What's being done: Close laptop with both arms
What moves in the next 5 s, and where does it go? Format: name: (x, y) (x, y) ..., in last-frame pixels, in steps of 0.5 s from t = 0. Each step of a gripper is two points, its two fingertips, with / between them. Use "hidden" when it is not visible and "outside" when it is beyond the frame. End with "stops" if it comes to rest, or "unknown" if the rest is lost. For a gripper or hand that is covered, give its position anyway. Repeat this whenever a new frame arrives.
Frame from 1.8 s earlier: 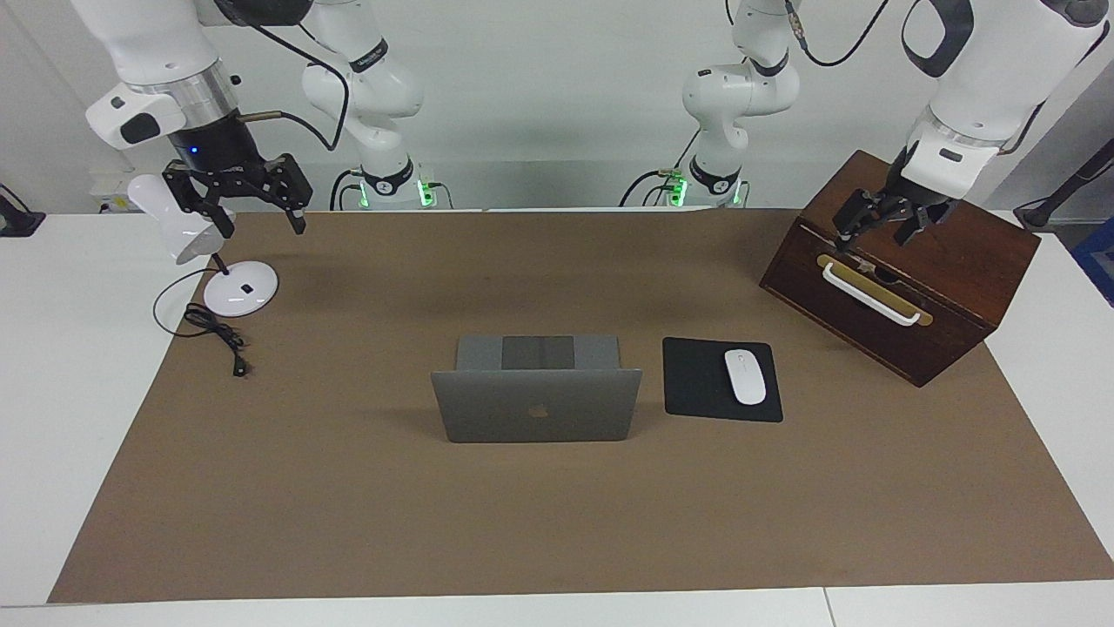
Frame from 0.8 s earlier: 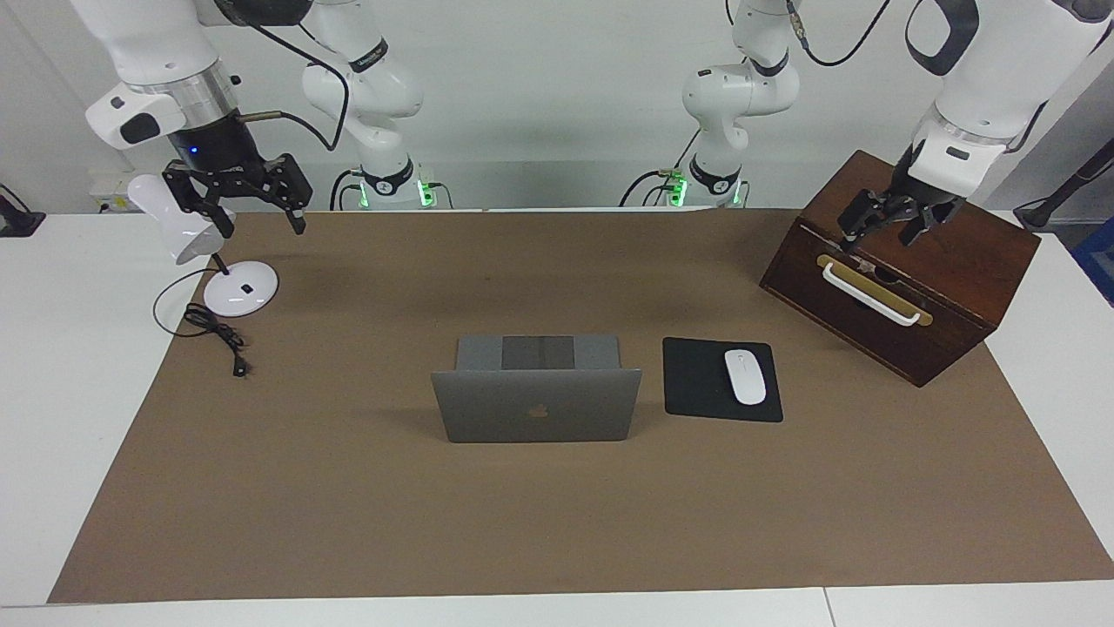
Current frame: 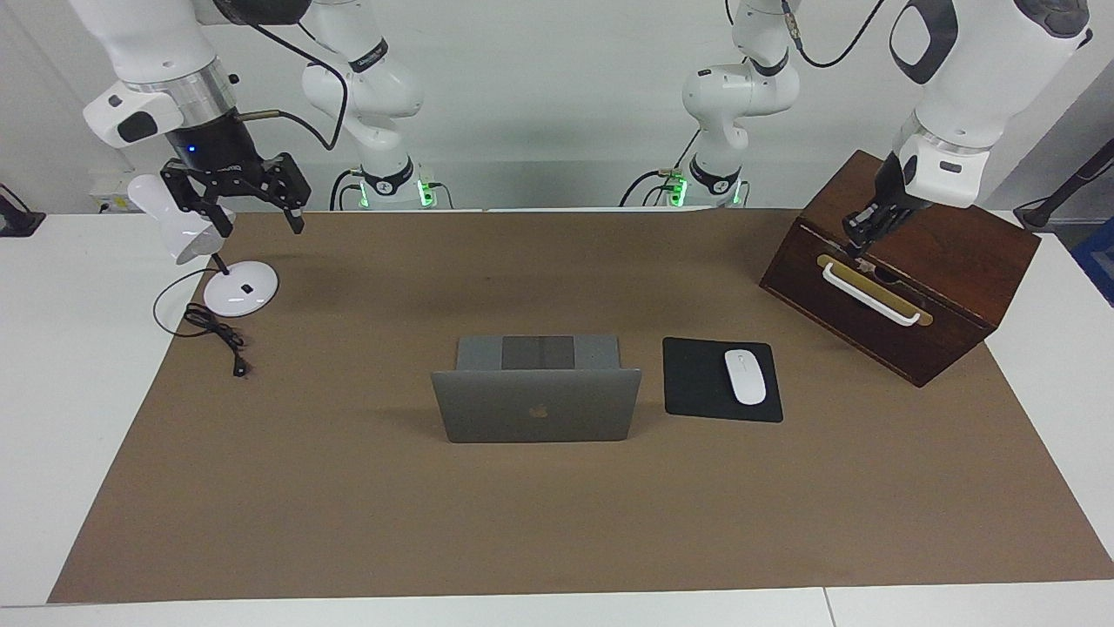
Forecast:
robot's left gripper: (856, 252)/(857, 252) (800, 260)/(800, 259) (773, 286)/(773, 285) (750, 294)/(750, 294) (706, 309)/(705, 309) (674, 324)/(674, 324) (648, 341)/(648, 340) (632, 349)/(631, 349) (611, 351)/(611, 351) stops
robot's right gripper: (231, 234)/(297, 231) (256, 238)/(284, 237) (277, 245)/(277, 245) (333, 253)/(334, 253) (392, 271)/(392, 271) (445, 309)/(446, 309) (488, 359)/(488, 359) (519, 398)/(520, 398) (540, 427)/(541, 427) stops

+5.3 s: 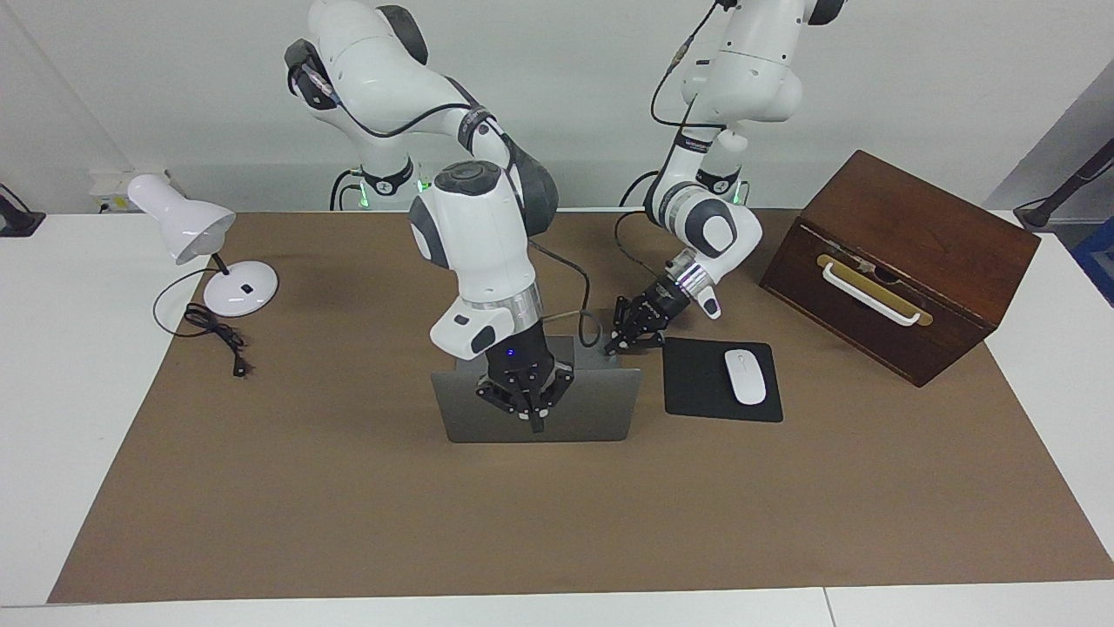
robot's right gripper: (537, 429)/(538, 429) (534, 423)/(534, 423) (556, 405)/(557, 405) (554, 407)/(554, 407) (550, 405)/(551, 405) (551, 399)/(552, 399) (553, 394)/(553, 394) stops

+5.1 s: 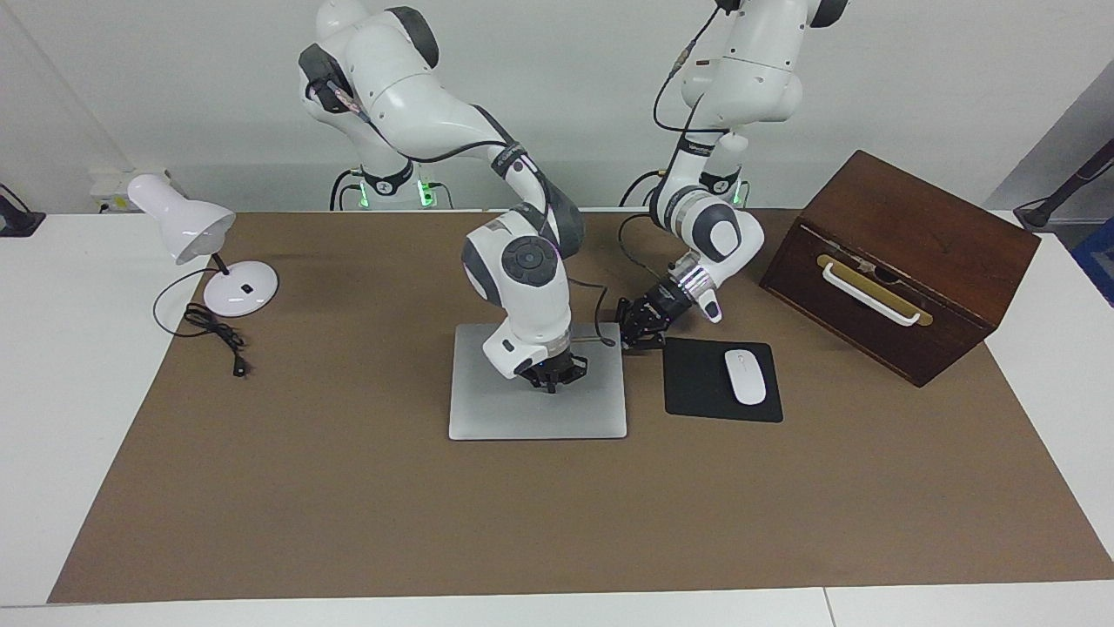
robot's left gripper: (612, 356)/(612, 356) (612, 356)/(612, 356) (619, 359)/(618, 359) (619, 360)/(619, 359) (624, 362)/(624, 362) (638, 367)/(638, 367) (648, 373)/(647, 373) (653, 379)/(652, 379) (675, 396)/(674, 395) (723, 416)/(722, 416) (847, 433)/(847, 433)
robot's right gripper: (553, 390)/(553, 390) (553, 390)/(553, 390) (555, 389)/(555, 389) (555, 377)/(556, 377) (533, 362)/(534, 361) (476, 351)/(476, 351) (397, 324)/(398, 324) (335, 294)/(336, 294) (309, 250)/(310, 249) (263, 222)/(310, 219) (231, 201)/(305, 198)

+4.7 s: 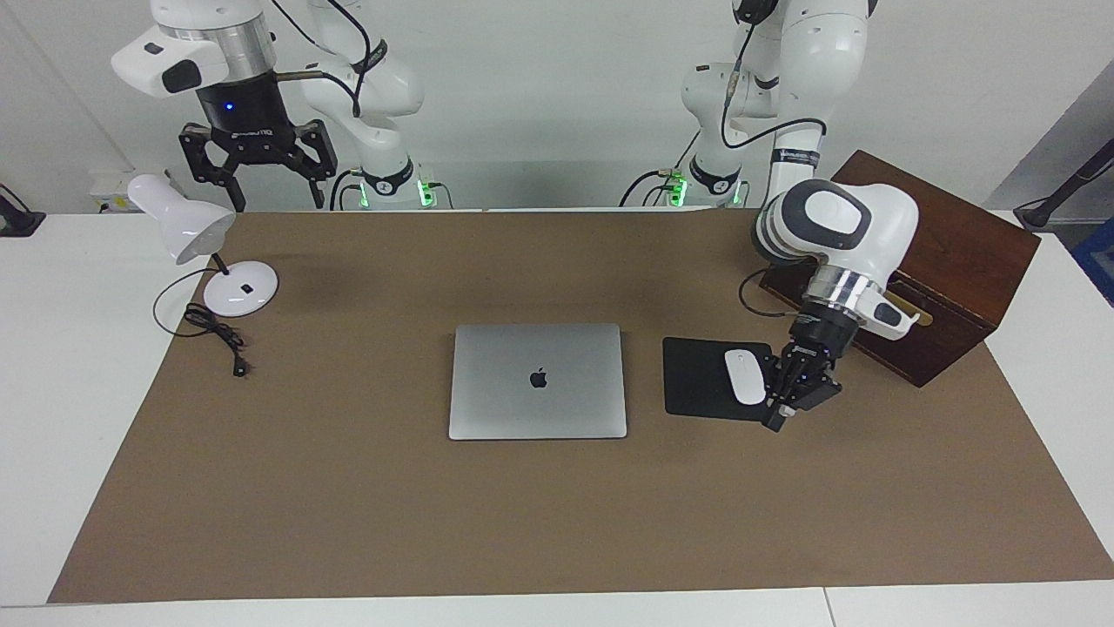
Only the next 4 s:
robot's left gripper: (775, 428)/(774, 428) (871, 432)/(870, 432) (907, 393)/(907, 393) (898, 288)/(898, 288) (866, 249)/(874, 244) (857, 258)/(891, 237) (859, 258)/(898, 241) (851, 249)/(901, 239) (856, 249)/(905, 237)

